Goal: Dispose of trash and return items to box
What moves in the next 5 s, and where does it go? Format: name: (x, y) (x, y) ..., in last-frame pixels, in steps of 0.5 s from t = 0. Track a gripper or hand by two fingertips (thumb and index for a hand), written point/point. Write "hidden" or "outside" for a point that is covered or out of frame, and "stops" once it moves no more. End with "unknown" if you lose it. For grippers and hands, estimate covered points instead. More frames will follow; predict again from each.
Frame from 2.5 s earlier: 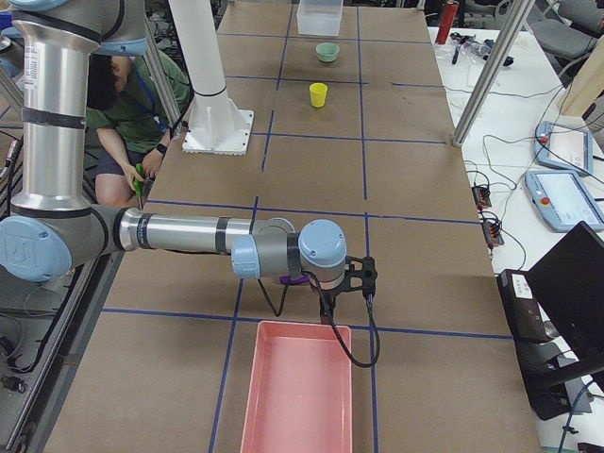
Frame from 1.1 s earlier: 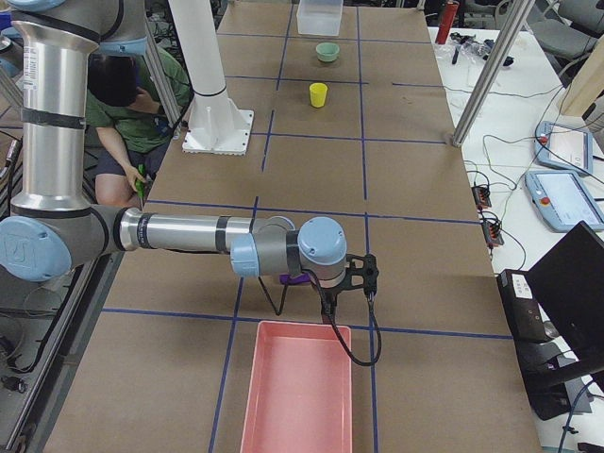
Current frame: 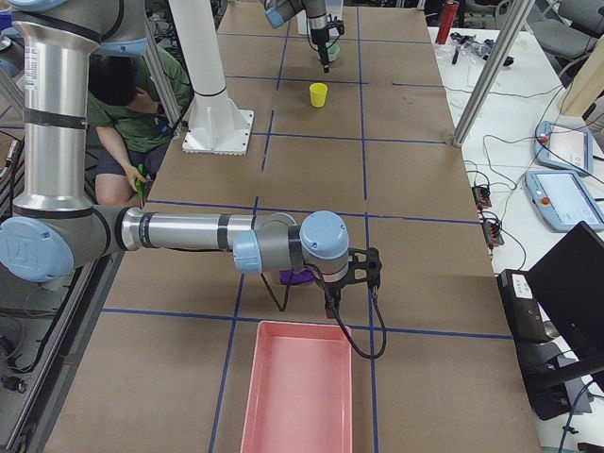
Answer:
yellow cup: (318, 94) (318, 94) (318, 94) (319, 93) (321, 87) (333, 60) (347, 34) (353, 19) hidden hidden hidden
purple cloth: (299, 268) (299, 268) (299, 268) (299, 268) (299, 268) (299, 268) (299, 268) (299, 268) (299, 259) (300, 245) (302, 231)
human hand on the left: (144, 180)/(138, 190) (144, 180)/(138, 190) (144, 180)/(138, 190) (145, 180)/(138, 190) (146, 180)/(139, 190) (143, 180)/(137, 190) (135, 180)/(132, 190) (131, 182)/(128, 190) (129, 183)/(125, 191) (126, 183)/(122, 191) (124, 184)/(120, 192)
human hand on the right: (137, 90)/(126, 104) (137, 91)/(126, 105) (137, 92)/(125, 106) (135, 95)/(122, 107) (133, 99)/(119, 109) (133, 118)/(123, 127) (139, 158)/(138, 168) (141, 169)/(143, 179) stops
robot's left gripper: (323, 70)/(326, 77) (319, 83)/(322, 91) (316, 88)/(319, 96) (316, 92)/(317, 96) (320, 85)/(320, 86) (333, 57)/(333, 57) (346, 33)/(346, 33) (353, 17)/(353, 17) (358, 7)/(358, 7) outside outside
robot's right gripper: (335, 276)/(335, 311) (336, 276)/(336, 310) (337, 274)/(337, 309) (337, 273)/(337, 308) (339, 268)/(336, 302) (334, 256)/(330, 286) (311, 253)/(308, 281) (296, 254)/(294, 279) (292, 258)/(291, 274) (292, 254)/(292, 255) (297, 222)/(297, 223)

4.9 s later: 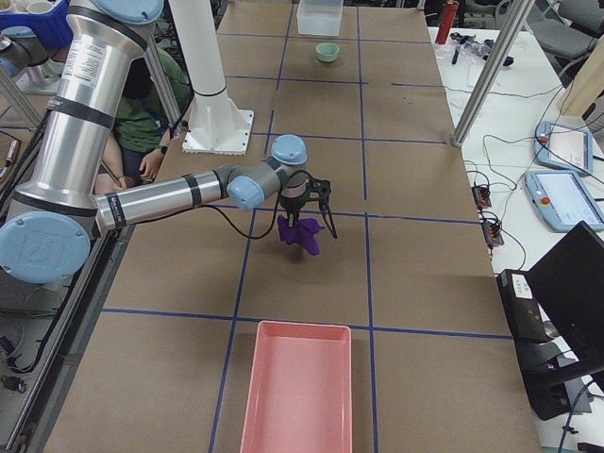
yellow cup: hidden hidden (327, 0) (322, 3) (320, 8) (319, 14) stops
purple cloth: (300, 234) (313, 220) (325, 205) (330, 214) (332, 220) (334, 223) (335, 236) (335, 258) (335, 279) (331, 311) (322, 351)
human hand on the left: (125, 184)/(120, 192) (123, 185)/(118, 192) (121, 186)/(116, 192) (112, 168)/(108, 174) (116, 170)/(112, 176) (126, 181)/(121, 188) (128, 187)/(123, 194) (124, 189)/(119, 195) (121, 191)/(115, 197) stops
robot's left gripper: outside outside outside (321, 3)/(321, 3) (318, 14)/(318, 14) (317, 18)/(317, 19) (323, 14)/(321, 19) (329, 4)/(324, 11) outside/(331, 0) (336, 12)/(332, 18) (330, 26)/(326, 31)
robot's right gripper: (295, 226)/(295, 228) (313, 198)/(313, 199) (323, 193)/(323, 194) (325, 205)/(325, 207) (327, 210)/(326, 212) (328, 212)/(328, 214) (329, 213)/(329, 215) (329, 218)/(329, 219) (328, 248)/(328, 250) (331, 308)/(331, 310) (328, 364)/(328, 366)

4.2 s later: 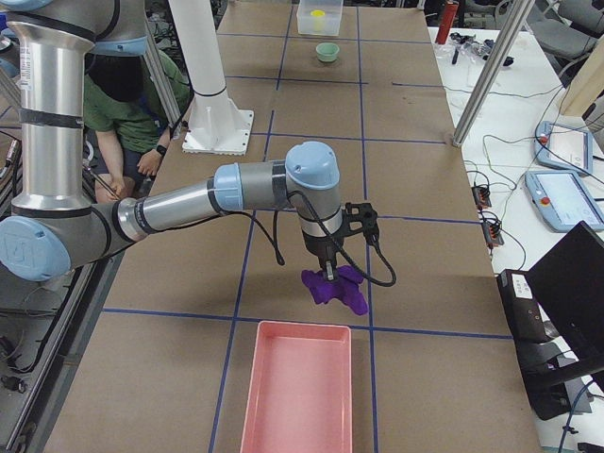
purple cloth: (335, 289) (327, 329) (318, 370) (312, 399) stops
robot's left gripper: outside/(334, 4) (333, 21)/(329, 27) (328, 30)/(324, 35) (329, 40)/(326, 46) (334, 47)/(332, 53) (331, 54)/(331, 54) (322, 51)/(322, 51) (326, 34)/(326, 34) (338, 10)/(338, 10) outside outside
robot's right gripper: (331, 275)/(331, 277) (329, 332)/(329, 334) (326, 378)/(327, 381) (327, 354)/(334, 385) (332, 312)/(336, 352) (335, 277)/(336, 313) (334, 257)/(337, 290) (333, 244)/(334, 275) (324, 251)/(325, 281) (319, 268)/(323, 299) (330, 272)/(332, 305)

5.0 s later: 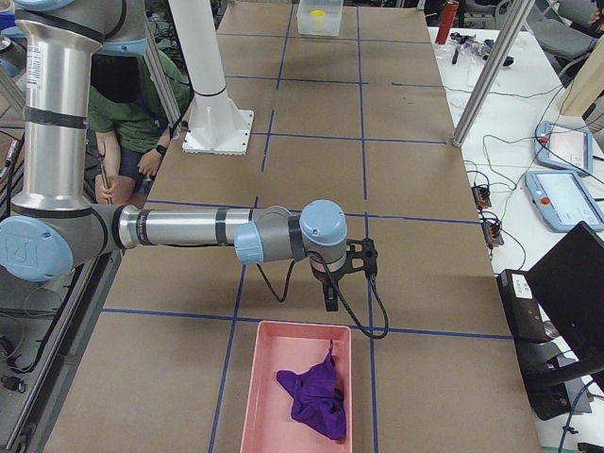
human hand on the left: (111, 192)/(108, 197) (110, 190)/(107, 196) (110, 188)/(107, 195) (111, 186)/(109, 193) (113, 184)/(111, 191) (113, 183)/(111, 190) (111, 183)/(110, 190) (110, 182)/(109, 190) (116, 181)/(116, 189) (123, 180)/(124, 188) (129, 179)/(130, 187)
human hand on the right: (139, 165)/(142, 174) (139, 165)/(142, 174) (139, 165)/(142, 174) (139, 165)/(142, 174) (140, 165)/(142, 174) (140, 165)/(142, 174) (140, 165)/(142, 174) (140, 165)/(142, 174) (137, 173)/(138, 181) (133, 182)/(134, 190) (130, 189)/(131, 197)
robot's left gripper: outside outside outside outside outside outside outside outside stops

